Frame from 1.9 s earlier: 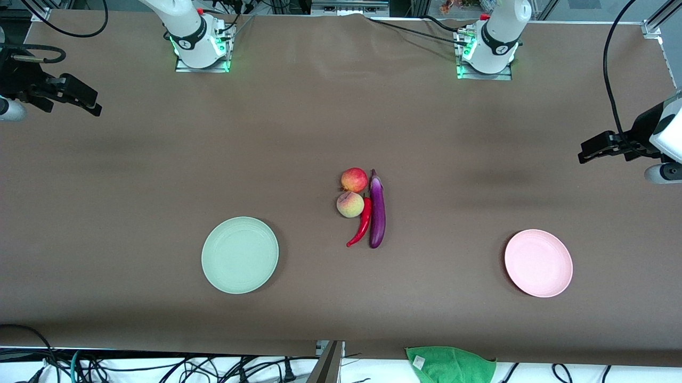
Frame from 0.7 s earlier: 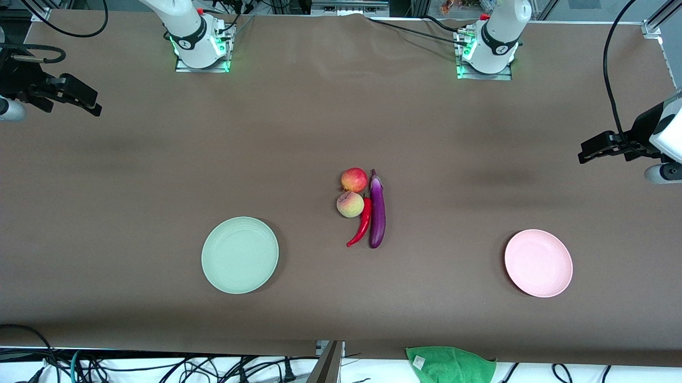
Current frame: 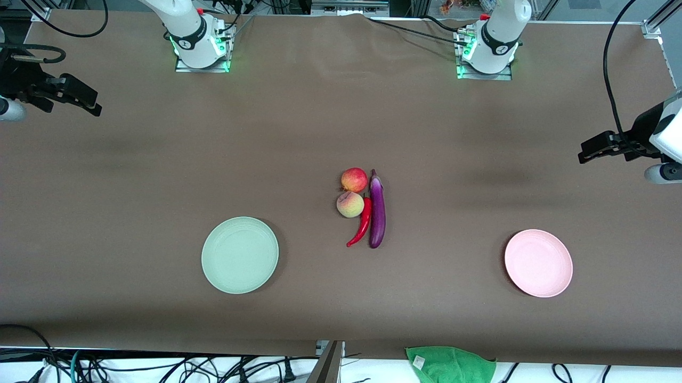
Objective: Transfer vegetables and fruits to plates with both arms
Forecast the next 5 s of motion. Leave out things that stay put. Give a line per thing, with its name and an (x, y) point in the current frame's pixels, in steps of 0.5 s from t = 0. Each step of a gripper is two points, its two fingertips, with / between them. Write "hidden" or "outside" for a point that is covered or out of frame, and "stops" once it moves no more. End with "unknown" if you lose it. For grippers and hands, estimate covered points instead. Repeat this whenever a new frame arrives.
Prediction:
robot's left gripper: (580, 159)/(623, 156) (580, 159)/(623, 156) (580, 159)/(622, 156) (581, 159)/(623, 156) (581, 159)/(623, 156) (580, 158)/(622, 156) (573, 159)/(615, 157) (543, 180)/(582, 179) (476, 217)/(508, 215) (422, 227)/(452, 224) (390, 220)/(419, 220)
robot's right gripper: (53, 109)/(98, 112) (54, 109)/(98, 112) (54, 109)/(98, 112) (54, 109)/(98, 112) (54, 109)/(98, 112) (53, 109)/(97, 112) (53, 109)/(97, 112) (56, 109)/(100, 112) (58, 109)/(102, 112) (69, 112)/(113, 114) (75, 116)/(120, 116)

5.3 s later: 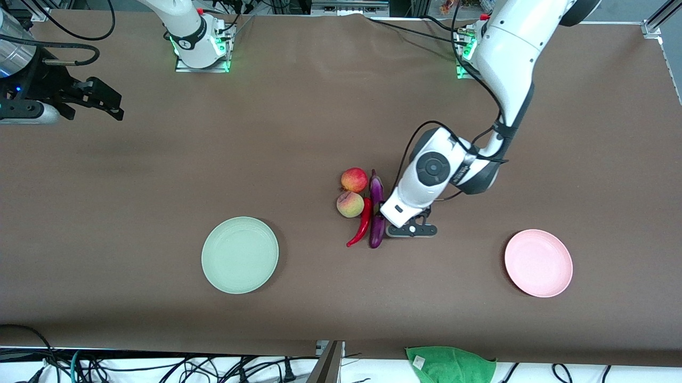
purple eggplant: (377, 210) (377, 210) (379, 209) (386, 211) (422, 228) (485, 247) (536, 255) (539, 257) (544, 259) stops
robot's left gripper: (381, 216)/(410, 217) (370, 212)/(398, 213) (372, 213)/(396, 214) (379, 214)/(391, 214) (412, 234)/(425, 234) (498, 254)/(510, 256) (531, 258)/(543, 262) (535, 263)/(547, 266) (533, 261)/(550, 266) (526, 259)/(558, 269) (491, 260)/(521, 267)
robot's right gripper: (75, 116)/(120, 117) (75, 116)/(120, 117) (80, 116)/(125, 116) (81, 115)/(125, 115) (81, 115)/(125, 116) (82, 116)/(127, 116) (120, 132)/(161, 131) (194, 152)/(231, 145) (302, 195)/(333, 192) (326, 220)/(355, 218) (337, 213)/(365, 209)

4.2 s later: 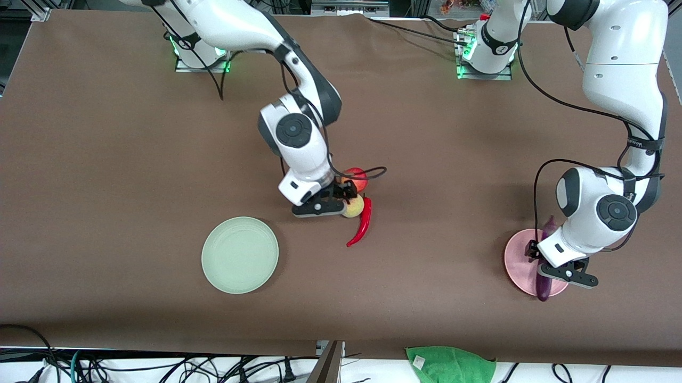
red chili pepper: (363, 221) (363, 221) (363, 221) (363, 221) (363, 221) (363, 221) (363, 221) (363, 221) (369, 230) (427, 254) (491, 269)
yellow-pink peach: (350, 204) (350, 204) (350, 204) (341, 207) (295, 221) (250, 236) (240, 243) (250, 239) (259, 243) stops
robot's left gripper: (530, 260)/(555, 267) (519, 260)/(550, 269) (479, 259)/(508, 264) (453, 254)/(482, 258) (434, 248)/(463, 251) (387, 233)/(415, 238) (361, 218)/(388, 223) (351, 213)/(376, 217) (360, 218)/(369, 219) (418, 249)/(427, 250) (489, 263)/(499, 264)
robot's right gripper: (317, 205)/(347, 203) (330, 219)/(359, 216) (337, 213)/(365, 209) (335, 216)/(358, 214) (302, 225)/(327, 224) (241, 244)/(266, 237) (229, 257)/(253, 249) (228, 249)/(256, 239) (232, 243)/(261, 233) (243, 240)/(272, 230) (272, 230)/(302, 227)

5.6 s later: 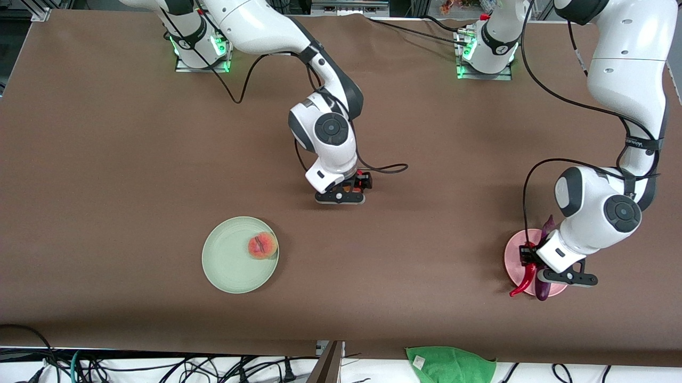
red pomegranate: (354, 180) (354, 180) (354, 180) (353, 179) (347, 182) (297, 207) (243, 227) (236, 230) (230, 233) (224, 237) (224, 237)
robot's left gripper: (522, 263)/(532, 265) (531, 260)/(540, 261) (528, 258)/(540, 260) (526, 253)/(555, 257) (549, 213)/(584, 219) (570, 167)/(611, 166) (579, 150)/(621, 148) (577, 144)/(620, 141) (581, 143)/(624, 139) (583, 148)/(626, 145) (583, 149)/(626, 146)
robot's right gripper: (331, 190)/(360, 191) (329, 184)/(357, 189) (334, 178)/(359, 187) (338, 175)/(362, 184) (332, 180)/(355, 187) (278, 207)/(305, 208) (216, 230)/(244, 222) (202, 238)/(229, 229) (201, 239)/(232, 229) (189, 230)/(222, 220) (143, 208)/(180, 196)

